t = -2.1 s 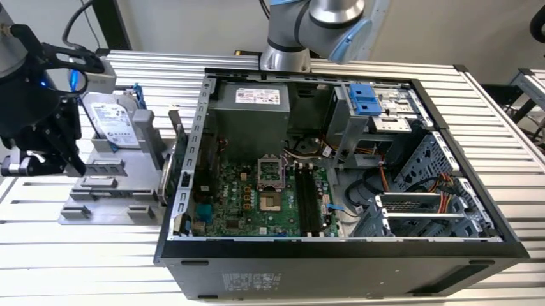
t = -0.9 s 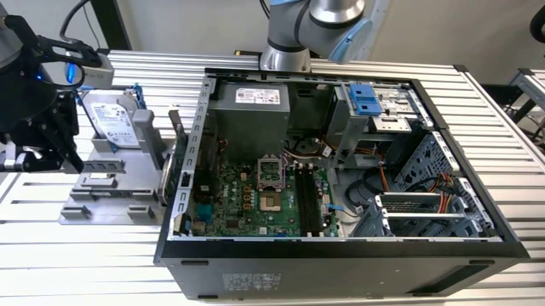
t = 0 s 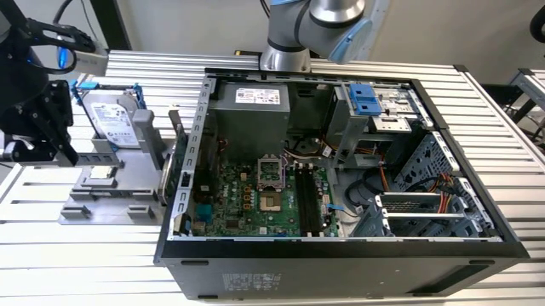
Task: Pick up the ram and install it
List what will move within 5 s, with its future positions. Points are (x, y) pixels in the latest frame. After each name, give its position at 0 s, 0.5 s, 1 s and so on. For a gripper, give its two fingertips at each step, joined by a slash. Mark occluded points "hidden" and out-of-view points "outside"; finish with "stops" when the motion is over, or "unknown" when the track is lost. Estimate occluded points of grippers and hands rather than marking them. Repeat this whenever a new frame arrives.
RAM stick: (63, 160) (57, 153) (51, 145) (44, 137) (42, 131) (48, 130) (54, 129) (60, 128) (66, 127) (76, 127) (86, 127)
gripper: (69, 160)/(69, 160) (64, 153)/(64, 153) (58, 145)/(58, 145) (52, 137)/(52, 137) (45, 128)/(45, 128) (45, 128)/(45, 128) (52, 128)/(52, 128) (62, 128)/(62, 128) (72, 128)/(72, 128) (82, 128)/(82, 128) (93, 129)/(93, 129)

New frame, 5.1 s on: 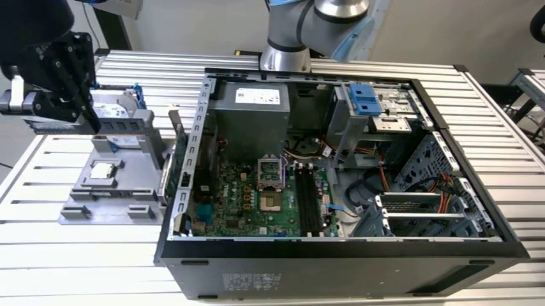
RAM stick: (88, 128) (99, 128) (111, 128) (121, 128) (131, 128) (140, 128) (148, 128) (158, 128) (167, 128) (178, 128) (187, 128)
gripper: (96, 129)/(96, 129) (106, 129)/(106, 129) (117, 129)/(117, 129) (127, 129)/(127, 129) (137, 129)/(137, 129) (147, 130)/(147, 130) (156, 130)/(156, 130) (165, 130)/(165, 130) (175, 130)/(175, 130) (184, 130)/(184, 130) (193, 130)/(193, 130)

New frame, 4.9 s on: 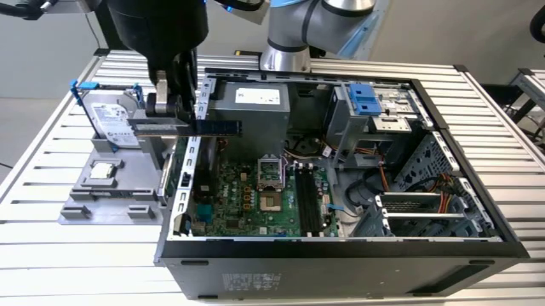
RAM stick: (186, 128) (194, 128) (203, 128) (213, 128) (222, 128) (232, 128) (242, 128) (254, 128) (266, 128) (275, 129) (284, 129)
gripper: (191, 130)/(191, 130) (200, 130)/(200, 130) (208, 131)/(208, 131) (217, 131)/(217, 131) (227, 131)/(227, 131) (237, 131)/(237, 131) (246, 131)/(246, 131) (257, 131)/(257, 131) (267, 132)/(267, 132) (276, 132)/(276, 132) (286, 132)/(286, 132)

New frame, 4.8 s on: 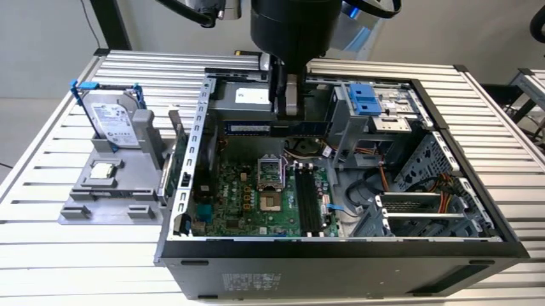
RAM stick: (279, 129) (291, 129) (301, 129) (310, 129) (316, 127) (322, 124) (327, 121) (333, 119) (339, 116) (344, 116) (350, 115)
gripper: (282, 132)/(282, 132) (291, 132)/(291, 132) (300, 132)/(300, 132) (308, 132)/(308, 132) (314, 130)/(314, 130) (319, 125)/(319, 125) (325, 121)/(325, 121) (331, 120)/(331, 120) (337, 119)/(337, 119) (347, 117)/(347, 117) (351, 117)/(351, 117)

